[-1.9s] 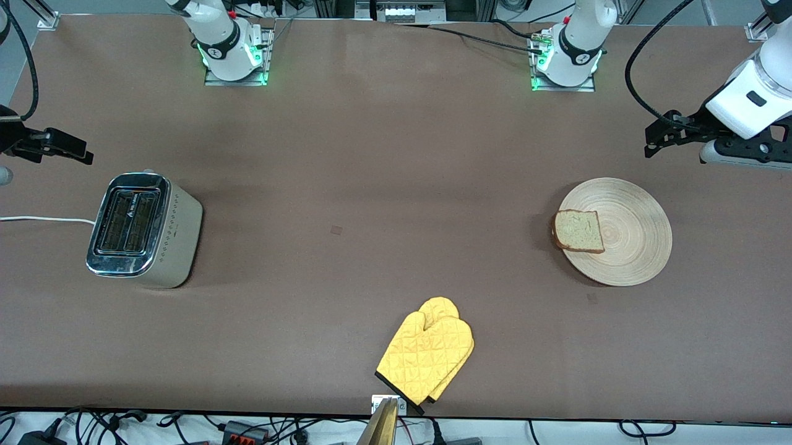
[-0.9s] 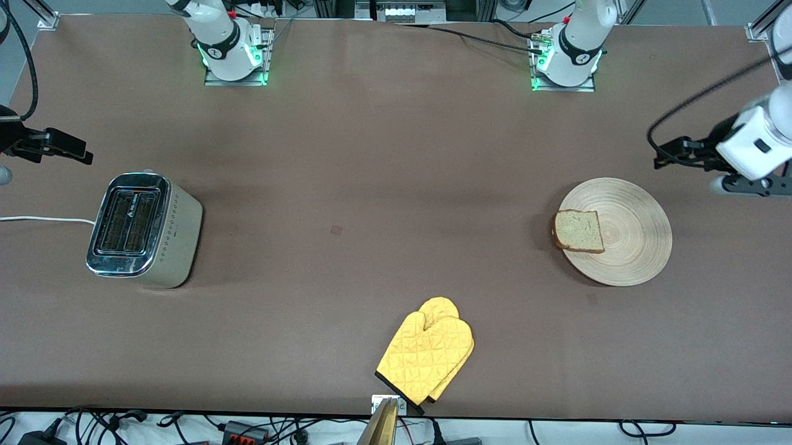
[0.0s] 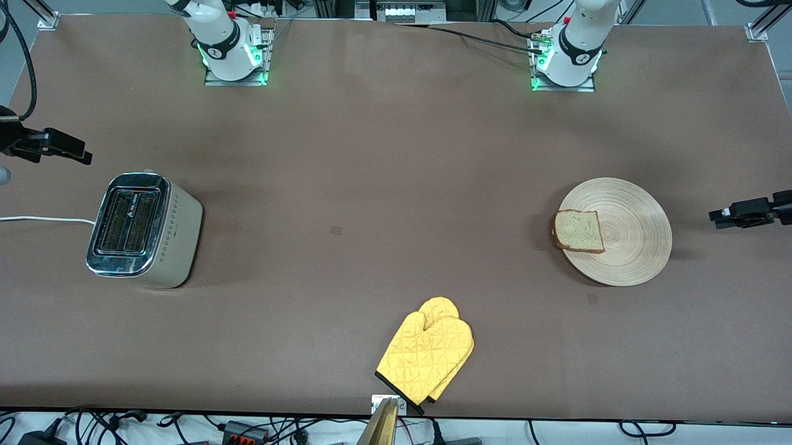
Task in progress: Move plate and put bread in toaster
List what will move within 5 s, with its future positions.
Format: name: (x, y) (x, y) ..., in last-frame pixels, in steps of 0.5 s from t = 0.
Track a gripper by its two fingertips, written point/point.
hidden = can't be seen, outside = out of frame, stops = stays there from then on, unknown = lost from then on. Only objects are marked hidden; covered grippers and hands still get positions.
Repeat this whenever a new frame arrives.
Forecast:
round wooden plate: (615, 231) (615, 231) (615, 231) (613, 232) (578, 225) (516, 237) (445, 234) (396, 229) (385, 229) stops
slice of bread: (578, 231) (578, 231) (578, 231) (580, 239) (542, 226) (476, 234) (405, 231) (359, 228) (349, 229) stops
robot's left gripper: (710, 217)/(716, 225) (679, 232)/(676, 241) (658, 236)/(656, 239) (654, 238)/(654, 239) (622, 240)/(621, 241) (559, 255)/(559, 256) (475, 257)/(476, 259) (430, 246)/(431, 247) (421, 243)/(424, 246) (457, 241)/(464, 256) (533, 225)/(535, 247)
robot's right gripper: (42, 158)/(88, 160) (41, 158)/(88, 160) (41, 158)/(87, 160) (41, 158)/(87, 160) (41, 158)/(88, 160) (43, 160)/(89, 161) (43, 160)/(89, 161) (42, 160)/(89, 161) (42, 160)/(88, 161) (42, 159)/(88, 161) (75, 151)/(115, 150)

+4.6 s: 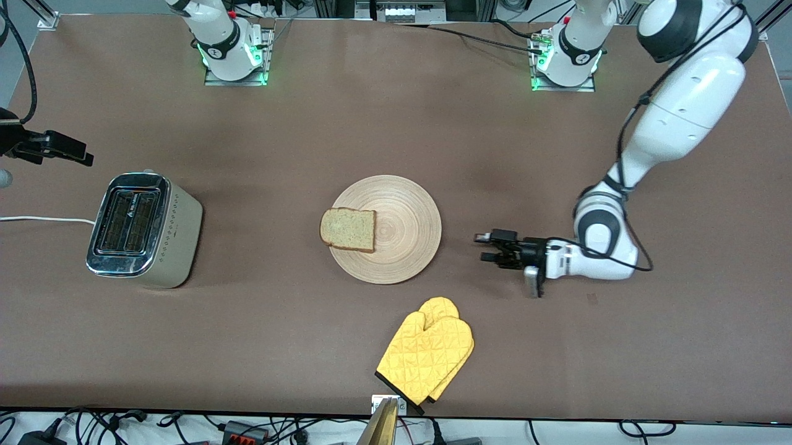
robot's left gripper: (475, 238)/(480, 255) (550, 222)/(552, 244) (598, 210)/(614, 229) (606, 187)/(647, 197) (655, 163)/(706, 162) (668, 149)/(718, 148) (659, 145)/(709, 147) (663, 145)/(715, 148) stops
robot's right gripper: (44, 159)/(90, 161) (84, 147)/(123, 144) (105, 141)/(142, 137) (130, 146)/(164, 140) (142, 150)/(173, 144) (141, 151)/(172, 145) (139, 154)/(169, 149) (180, 177)/(206, 172) (212, 202)/(237, 199) (239, 209)/(265, 207) (266, 215)/(290, 216)

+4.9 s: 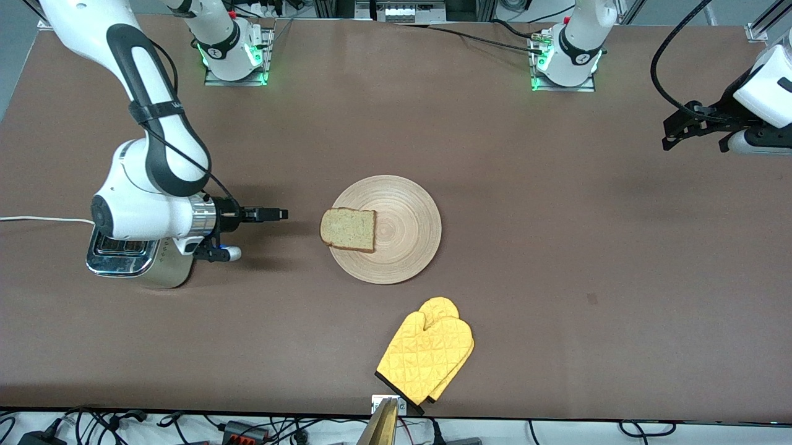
robot's right gripper: (260, 214)/(285, 214) (285, 216)/(308, 219) (298, 215)/(321, 220) (306, 217)/(328, 223) (310, 219)/(329, 226) (312, 221)/(328, 227) (316, 223)/(327, 228) (318, 224)/(327, 228) (318, 225)/(327, 228) (317, 225)/(327, 229) (327, 228)/(329, 229)

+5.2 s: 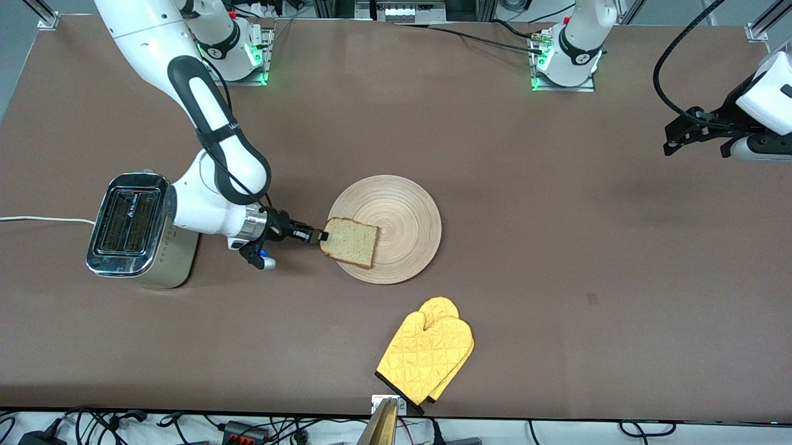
slice of bread: (350, 242) (282, 216) (208, 192) (124, 182) (109, 195) (119, 206) (122, 221) (127, 222) stops
robot's right gripper: (323, 235)/(325, 236) (274, 225)/(276, 225) (174, 187)/(177, 187) (87, 175)/(92, 176) (79, 192)/(83, 193) (85, 201)/(89, 202) (91, 221)/(95, 222) (95, 227)/(100, 228) (98, 224)/(136, 226) (91, 213)/(139, 216) (88, 200)/(135, 202)

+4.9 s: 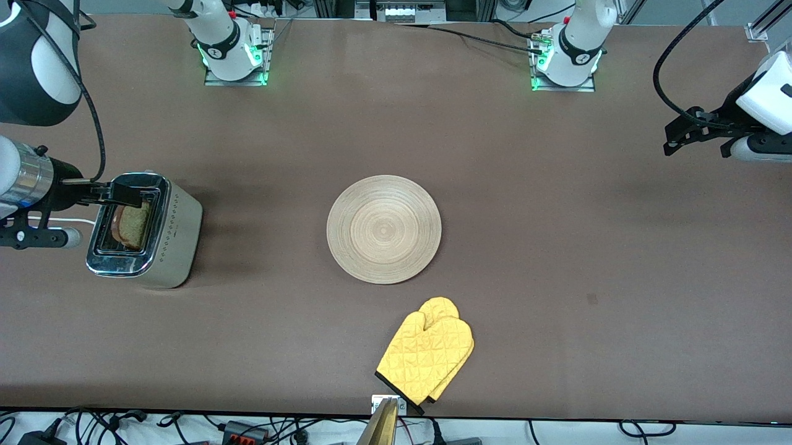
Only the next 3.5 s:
robot's right gripper: (90, 200)/(137, 202) (76, 200)/(121, 204) (71, 188)/(117, 191) (64, 175)/(109, 177) (61, 165)/(106, 168) stops

